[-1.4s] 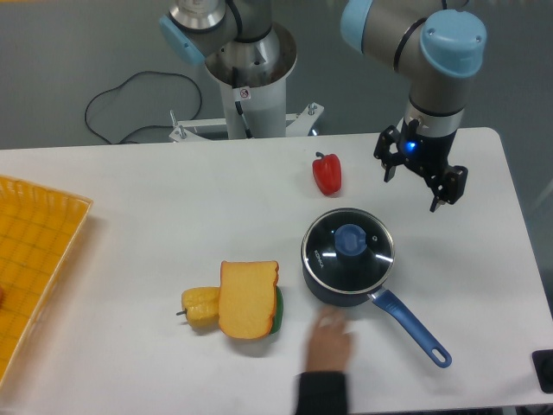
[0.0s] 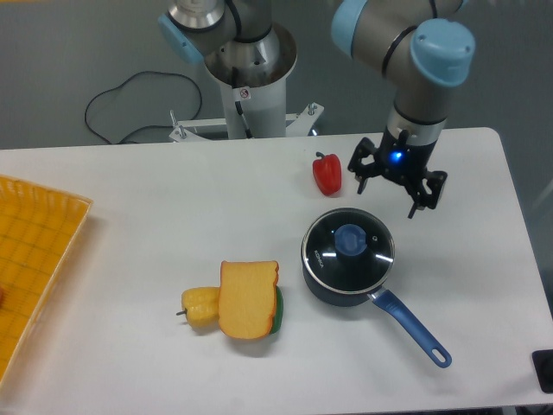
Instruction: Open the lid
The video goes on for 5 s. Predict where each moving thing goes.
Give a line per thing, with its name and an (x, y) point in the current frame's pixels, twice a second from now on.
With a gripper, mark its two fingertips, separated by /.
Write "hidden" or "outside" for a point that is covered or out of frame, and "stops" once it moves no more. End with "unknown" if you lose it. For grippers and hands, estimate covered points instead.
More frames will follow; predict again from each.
gripper: (409, 215)/(362, 192) (403, 213)/(354, 201) (385, 241)/(351, 208) (373, 248)/(354, 206) (357, 262)/(336, 221) (356, 262)/(336, 221) (356, 263)/(335, 222) (358, 264)/(337, 223) (360, 262)/(340, 222) (357, 257)/(343, 230) (356, 255)/(345, 233)

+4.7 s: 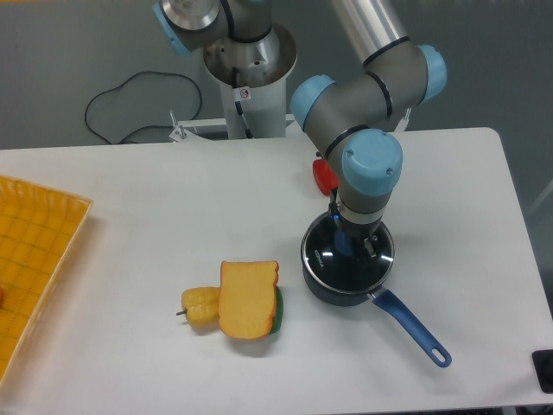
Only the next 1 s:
glass pot lid with blue knob: (347, 251) (351, 252) (353, 238)
gripper: (356, 256)/(344, 231) (358, 256)/(347, 234) (363, 239)/(350, 216)

